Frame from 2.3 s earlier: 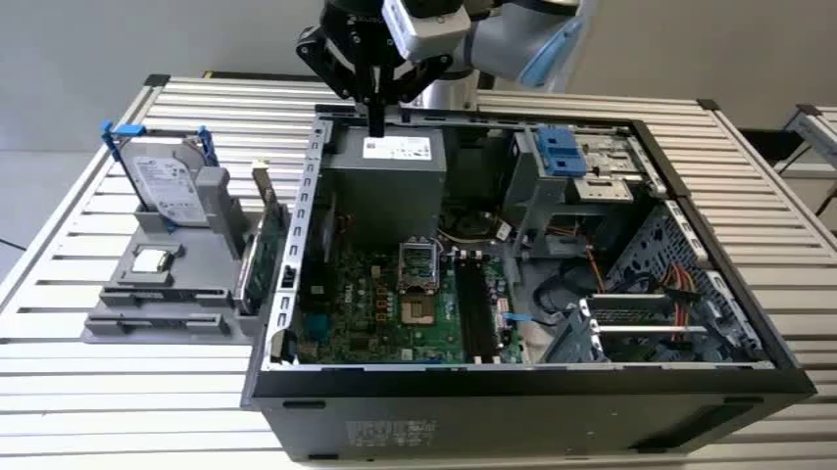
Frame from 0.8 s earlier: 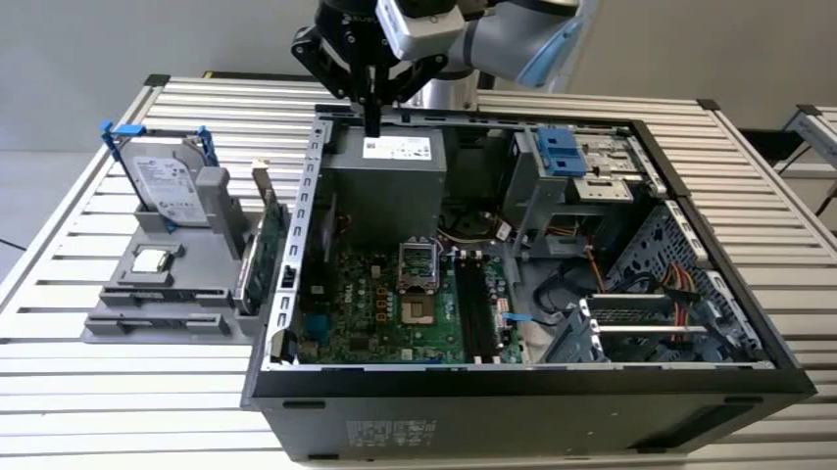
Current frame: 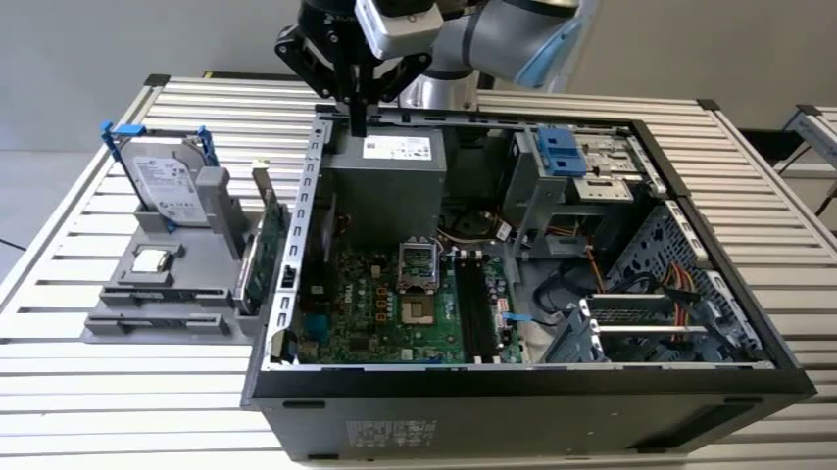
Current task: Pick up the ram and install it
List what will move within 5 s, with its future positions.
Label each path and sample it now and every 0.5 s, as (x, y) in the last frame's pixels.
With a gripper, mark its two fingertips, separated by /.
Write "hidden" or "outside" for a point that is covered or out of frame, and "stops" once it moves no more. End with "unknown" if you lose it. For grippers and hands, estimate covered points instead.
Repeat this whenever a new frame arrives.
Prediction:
gripper: (361, 132)/(361, 132) (347, 131)/(347, 131) (334, 131)/(334, 131) (326, 131)/(326, 131) (319, 130)/(319, 130) (313, 130)/(313, 130) (307, 130)/(307, 130) (303, 130)/(303, 130) (298, 130)/(298, 130) (293, 130)/(293, 130) (288, 129)/(288, 129)

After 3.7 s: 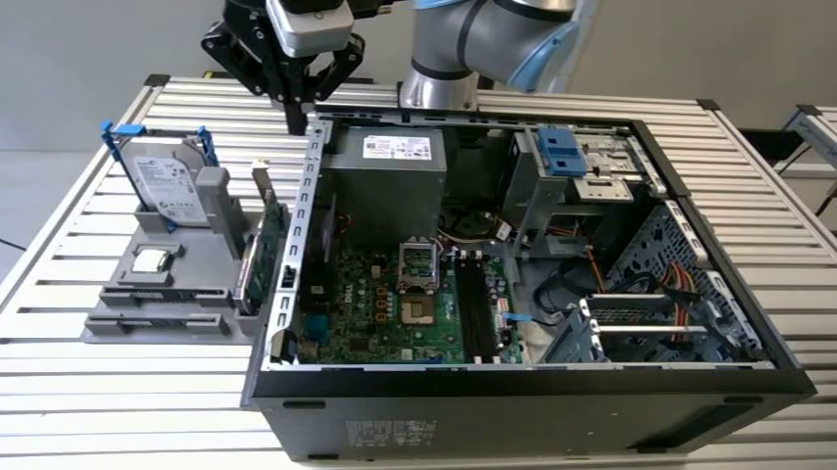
gripper: (301, 130)/(301, 130) (296, 130)/(296, 130) (291, 130)/(291, 130) (286, 129)/(286, 129) (281, 129)/(281, 129) (275, 129)/(275, 129) (269, 129)/(269, 129) (263, 129)/(263, 129) (258, 129)/(258, 129) (253, 129)/(253, 129) (246, 128)/(246, 128)

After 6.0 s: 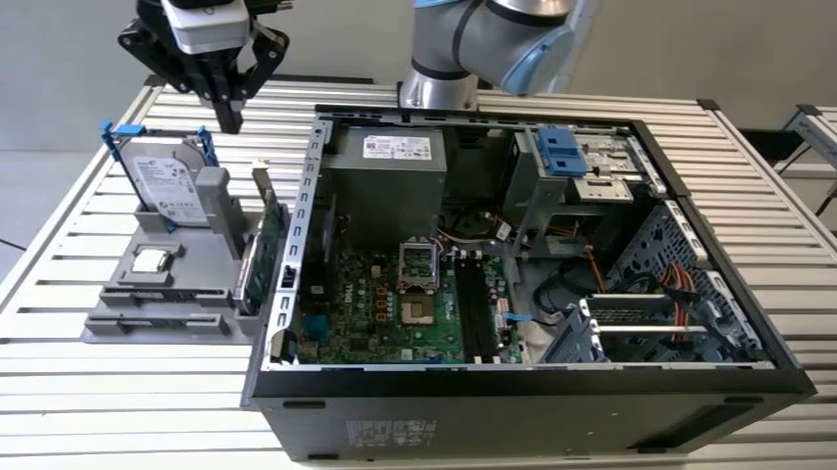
gripper: (235, 128)/(235, 128) (229, 128)/(229, 128) (224, 128)/(224, 128) (219, 128)/(219, 128) (214, 127)/(214, 127) (209, 127)/(209, 127) (204, 127)/(204, 127) (199, 127)/(199, 127) (194, 127)/(194, 127) (188, 127)/(188, 127) (183, 127)/(183, 127)

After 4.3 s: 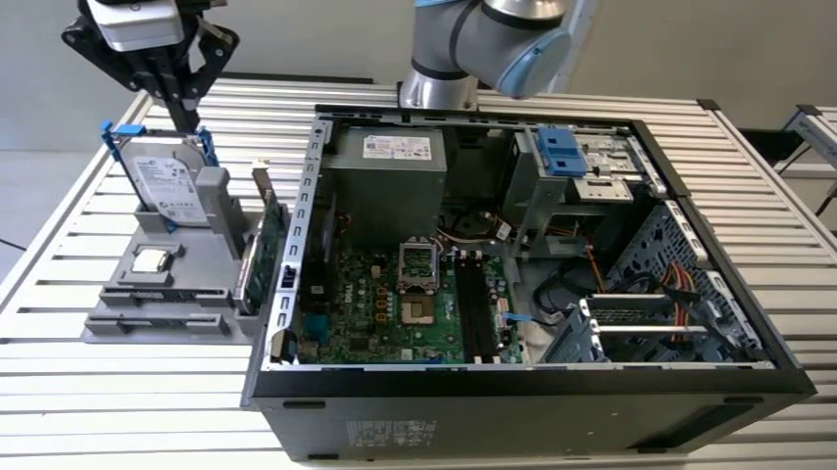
gripper: (191, 127)/(191, 127) (184, 127)/(184, 127) (179, 127)/(179, 127) (169, 126)/(169, 126) (162, 126)/(162, 126) (156, 126)/(156, 126) (150, 126)/(150, 126) (146, 126)/(146, 126) (142, 126)/(142, 126) (135, 126)/(135, 126) (127, 126)/(127, 126)

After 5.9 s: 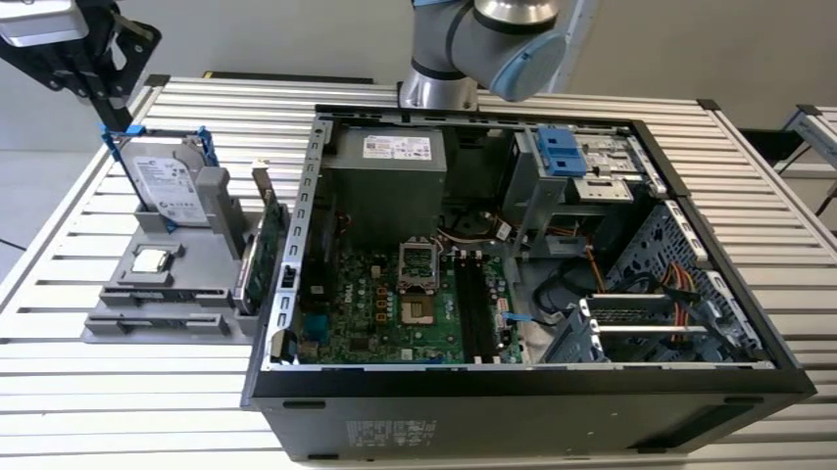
gripper: (121, 126)/(121, 126) (121, 127)/(121, 127) (120, 129)/(120, 129) (119, 132)/(119, 132) (119, 134)/(119, 134) (119, 137)/(119, 137) (118, 139)/(118, 139) (118, 140)/(118, 140) stops

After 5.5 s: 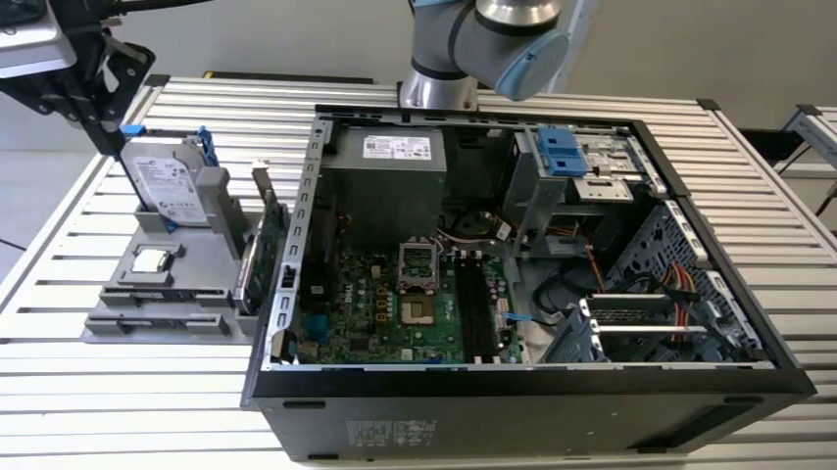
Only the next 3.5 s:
gripper: (115, 149)/(115, 149) (113, 152)/(113, 152) (111, 156)/(111, 156) (109, 160)/(109, 160) (106, 165)/(106, 165) (103, 171)/(103, 171) (100, 175)/(100, 175) (97, 180)/(97, 180)

